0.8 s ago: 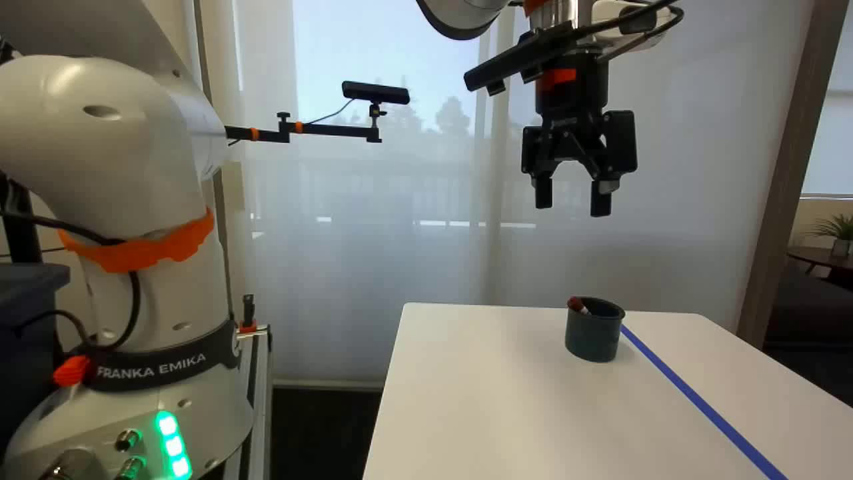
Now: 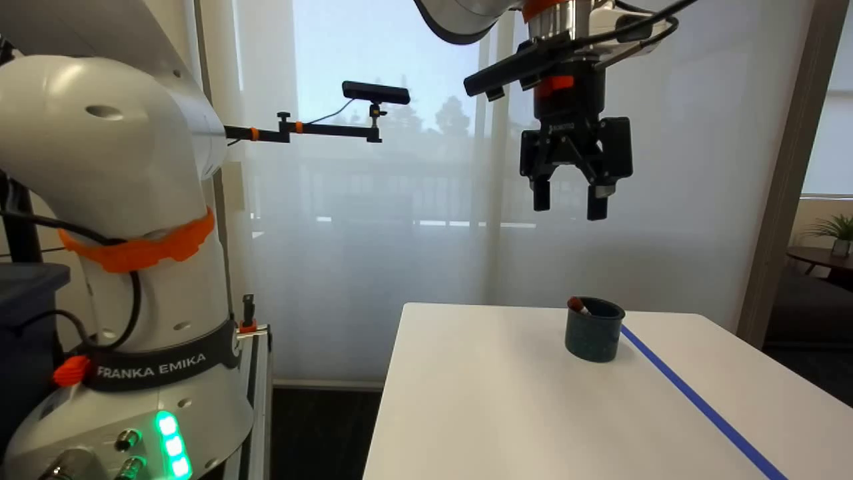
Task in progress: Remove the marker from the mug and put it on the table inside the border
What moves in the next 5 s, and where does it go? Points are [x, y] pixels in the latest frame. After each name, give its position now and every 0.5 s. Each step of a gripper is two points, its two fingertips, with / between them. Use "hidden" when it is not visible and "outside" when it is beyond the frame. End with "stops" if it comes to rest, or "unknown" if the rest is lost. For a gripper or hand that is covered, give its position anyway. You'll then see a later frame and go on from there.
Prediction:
red-brown Expo marker: [590, 323] [590, 323] [590, 323] [590, 323] [590, 323] [590, 323] [590, 323] [590, 323] [590, 323] [607, 308] [623, 294]
gripper: [597, 220]/[544, 212] [565, 240]/[527, 228] [572, 258]/[543, 242] [585, 269]/[560, 251] [590, 283]/[567, 265] [591, 296]/[568, 278] [584, 302]/[568, 288] [586, 307]/[573, 296] [580, 305]/[576, 301] [582, 289]/[577, 286] [585, 261]/[580, 258]

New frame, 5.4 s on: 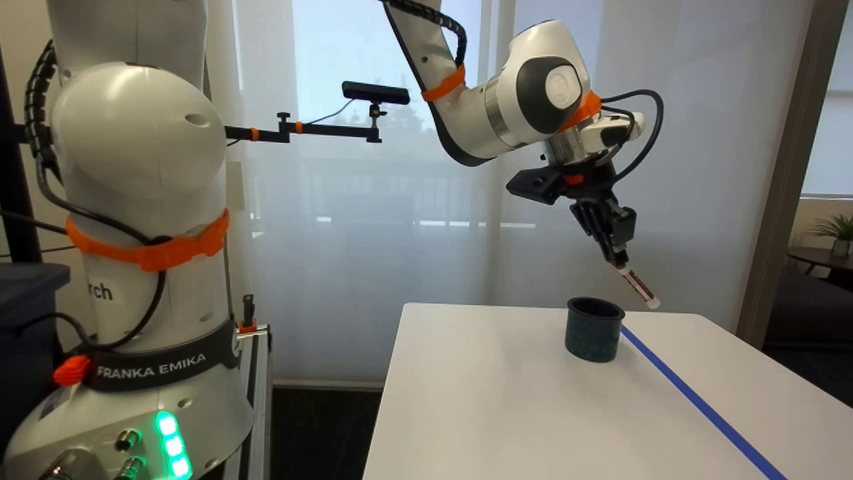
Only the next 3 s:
red-brown Expo marker: [636, 283] [616, 326] [593, 361] [582, 380] [579, 394] [585, 408] [589, 414]
gripper: [620, 262]/[613, 258] [609, 308]/[602, 303] [573, 341]/[568, 335] [557, 377]/[553, 369] [559, 383]/[550, 366] [569, 368]/[547, 335] [554, 324]/[532, 301]

